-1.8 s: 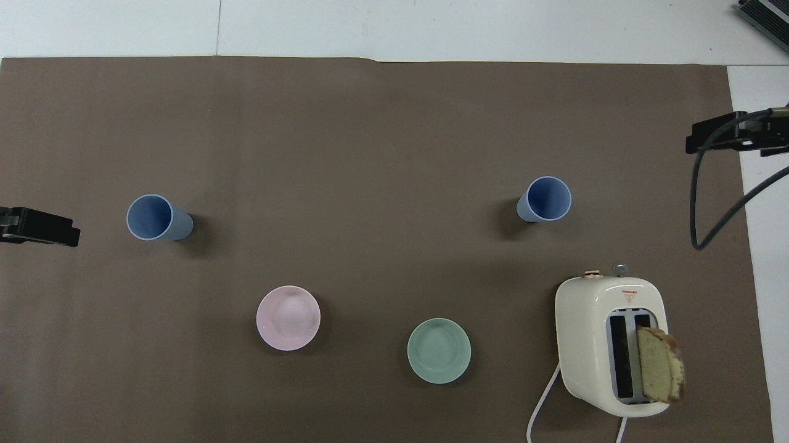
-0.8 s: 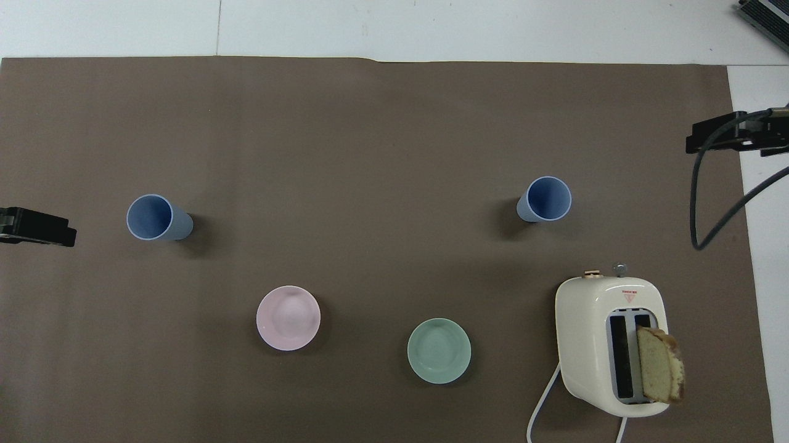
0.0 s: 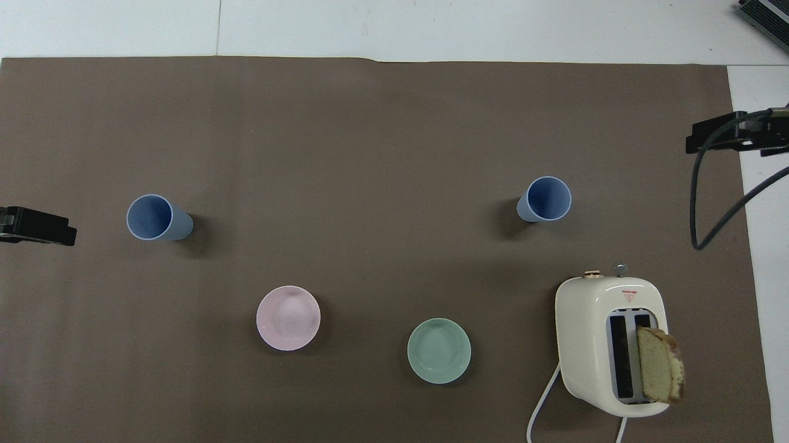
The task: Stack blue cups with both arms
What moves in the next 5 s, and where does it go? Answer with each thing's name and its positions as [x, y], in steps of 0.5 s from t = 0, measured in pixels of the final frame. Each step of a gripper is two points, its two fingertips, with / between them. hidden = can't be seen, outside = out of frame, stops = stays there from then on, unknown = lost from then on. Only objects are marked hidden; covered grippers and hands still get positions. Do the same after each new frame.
blue cup: [158, 218] [158, 218] [158, 218] [158, 218] [158, 218] [158, 219] [147, 205] [205, 191] [290, 194] [360, 218] [375, 226]
robot's left gripper: [68, 236]/outside [71, 228]/outside [88, 217]/[23, 218] [123, 216]/[69, 224] [151, 219]/[103, 229] [150, 227]/[128, 232] [125, 209]/[123, 210] [180, 197]/[178, 198] [312, 211]/[310, 212] [352, 228]/[350, 229] [357, 234]/[355, 234]

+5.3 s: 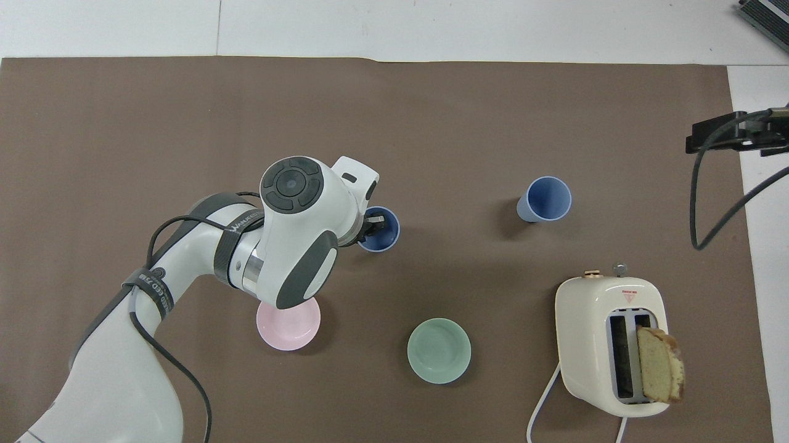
blue cup: [545, 199] [545, 199] [545, 199] [545, 199] [545, 199] [545, 199] [544, 199] [539, 201] [541, 193] [471, 188] [417, 203]
robot's left gripper: [360, 235]/[357, 236] [348, 214]/[311, 225] [288, 204]/[238, 214] [223, 216]/[165, 218] [185, 214]/[122, 216] [142, 204]/[75, 209] [111, 216]/[41, 216] [118, 223]/[49, 221] [104, 216]/[32, 216] [97, 217]/[23, 216] [92, 216]/[18, 216]
robot's right gripper: [763, 147]/[692, 145] [755, 149]/[685, 148] [684, 173]/[624, 174] [618, 179]/[568, 182] [600, 195]/[554, 197] [590, 197]/[549, 203] [569, 198]/[562, 199] [560, 197]/[558, 198] [540, 187]/[537, 188] [469, 197]/[466, 197] [422, 212]/[419, 211]

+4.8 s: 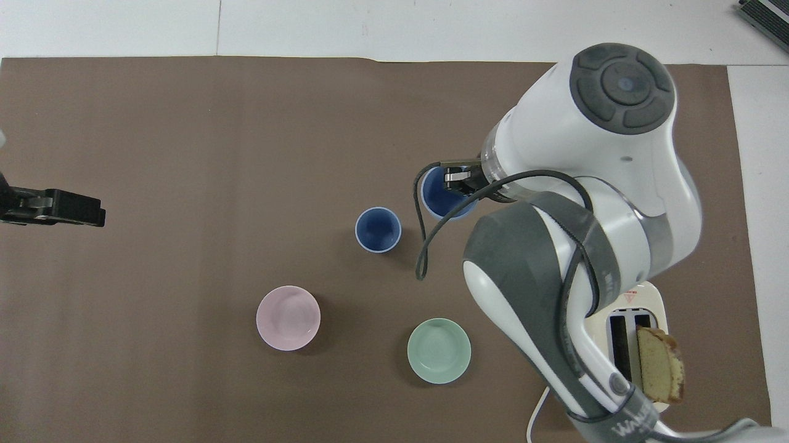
blue cup: [449, 192] [378, 217] [378, 219] [378, 222] [378, 225] stops
robot's left gripper: [96, 217]/[23, 216] [89, 216]/[15, 217] [79, 215]/[4, 218] stops
robot's right gripper: [438, 208]/[435, 207] [409, 217]/[407, 216] [404, 219]/[401, 219] [405, 224]/[403, 224] [404, 225]/[402, 225] [407, 225]/[398, 224] [424, 220]/[387, 219] [489, 190]/[437, 186] [588, 158]/[531, 157] [694, 151]/[629, 155] [726, 153]/[657, 155]

